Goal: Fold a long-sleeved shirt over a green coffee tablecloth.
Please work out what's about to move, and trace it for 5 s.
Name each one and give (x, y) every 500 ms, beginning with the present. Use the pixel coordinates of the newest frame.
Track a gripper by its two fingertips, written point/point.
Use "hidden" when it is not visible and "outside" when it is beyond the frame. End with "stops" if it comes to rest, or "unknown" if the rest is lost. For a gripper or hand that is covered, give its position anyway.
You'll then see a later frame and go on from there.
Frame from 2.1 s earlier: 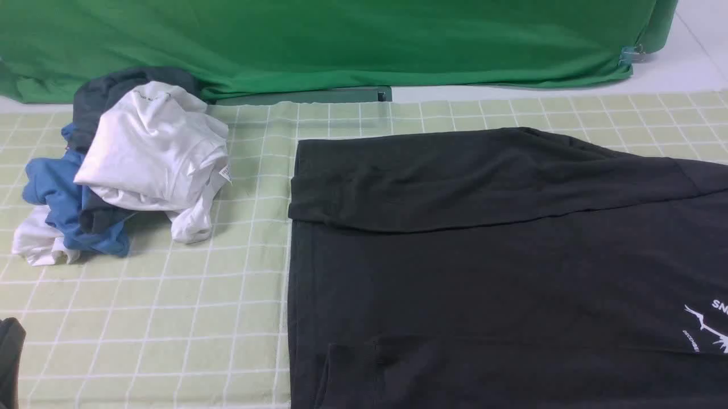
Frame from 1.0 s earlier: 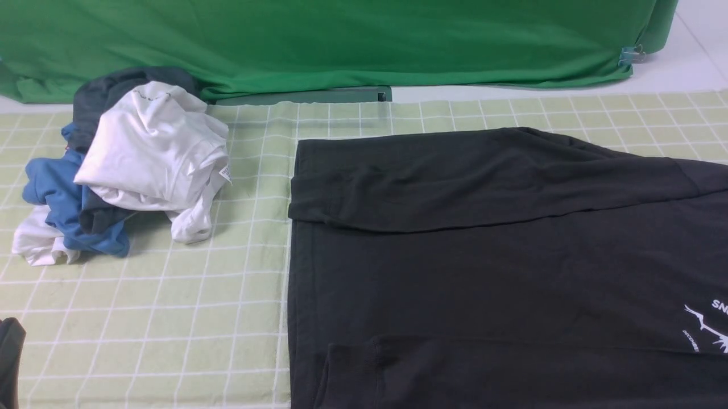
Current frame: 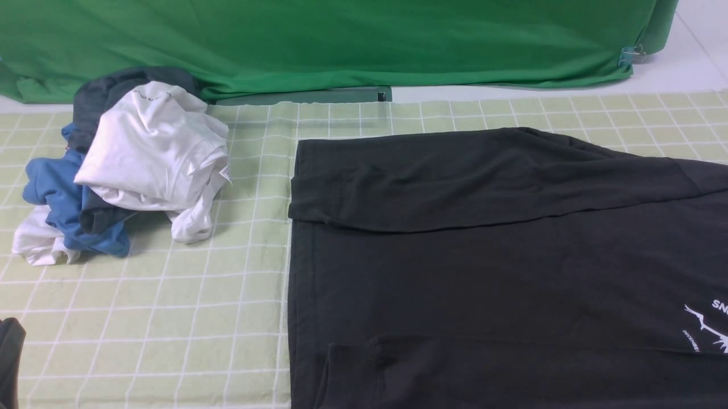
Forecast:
robot's left gripper: outside/(3, 330) outside/(4, 330) (12, 316)/(12, 313) outside (155, 226)/(158, 225) (332, 331)/(335, 330) (336, 307)/(365, 313) (325, 345)/(362, 353) (340, 356)/(354, 358) (351, 342)/(353, 343) (356, 173)/(358, 173)

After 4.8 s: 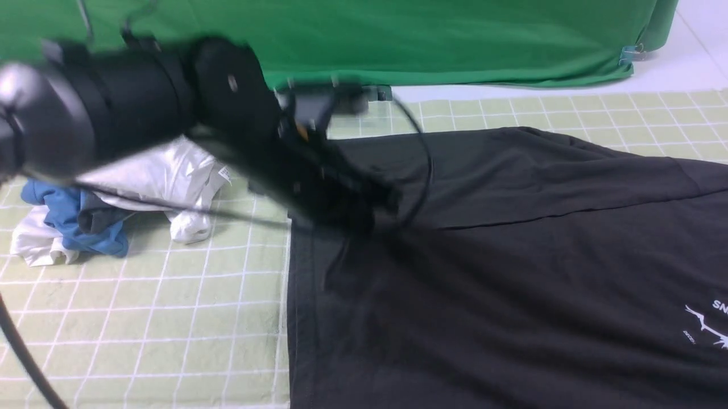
dark long-sleeved shirt: (512, 276) (512, 276) (512, 276) (512, 276) (512, 276) (508, 267) (506, 262) (510, 275) stops
robot's left gripper: (365, 228)/(367, 229) (339, 179)/(341, 179) (267, 130)/(293, 129) (279, 174)/(308, 172) (303, 179)/(310, 179) (319, 89)/(321, 89) outside (351, 241)/(354, 240) (296, 354)/(301, 353) (253, 308)/(299, 309) outside

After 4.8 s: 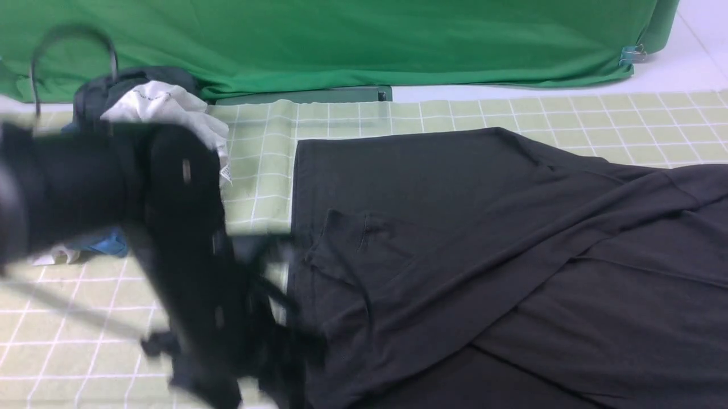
dark long-sleeved shirt: (510, 276) (510, 276) (510, 276) (510, 276) (510, 276) (510, 276) (510, 276) (510, 276) (503, 257) (494, 223) (490, 204)
robot's left gripper: (241, 406)/outside outside outside outside outside outside outside outside (291, 317)/(293, 318) (292, 202)/(294, 201) (292, 148)/(294, 147)
robot's right gripper: outside outside outside outside outside outside outside outside (628, 359)/(630, 355) (587, 177)/(590, 175) (533, 132)/(535, 130)

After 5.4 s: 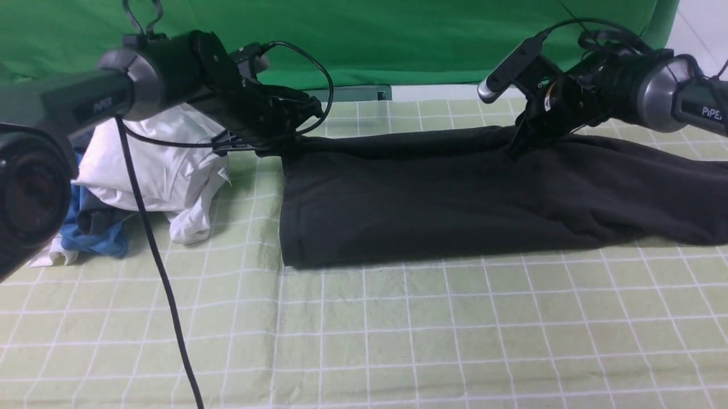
robot's left gripper: (298, 151)/(301, 150) (222, 46)/(259, 36) (272, 7)/outside (284, 244)/(306, 242) (281, 266)/(321, 262) (304, 265)/(305, 265) (304, 264)/(305, 264) (271, 252)/(272, 252) (224, 314)/(225, 314) (227, 299)/(230, 299) (252, 272)/(291, 269)
robot's right gripper: (499, 131)/(509, 123) (516, 37)/(536, 24) (709, 60)/(709, 60) (716, 149)/(716, 149) (724, 140)/(725, 140) outside outside outside outside outside outside

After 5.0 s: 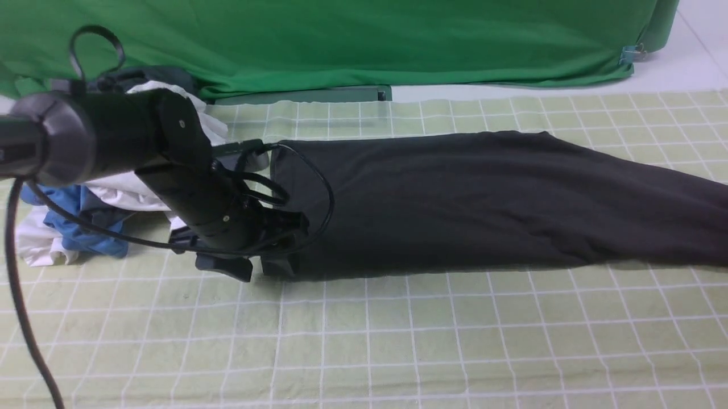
dark long-sleeved shirt: (480, 208) (480, 231) (482, 287) (470, 323) (467, 323) (467, 322) (469, 320) (512, 314) (521, 309) (491, 302) (453, 308)
robot's left gripper: (253, 273)/(293, 270) (291, 256)/(295, 256) (264, 340)/(266, 340) (240, 397)/(242, 397) (222, 395)/(244, 396) (227, 312)/(272, 314) (227, 310)/(273, 311) (226, 278)/(272, 281) (247, 257)/(264, 259) (188, 218)/(190, 218) (175, 201)/(176, 201)
robot's right gripper: outside outside outside outside outside outside outside outside outside (404, 179)/(418, 179) (278, 263)/(309, 261)

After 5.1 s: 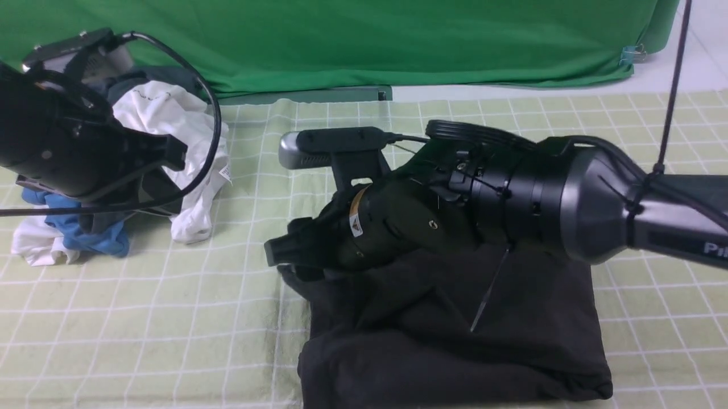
robot's right gripper: (262, 265)/(305, 262) (329, 227)/(332, 226) (403, 299)/(404, 299) (414, 287)/(415, 286) outside outside outside outside outside outside outside

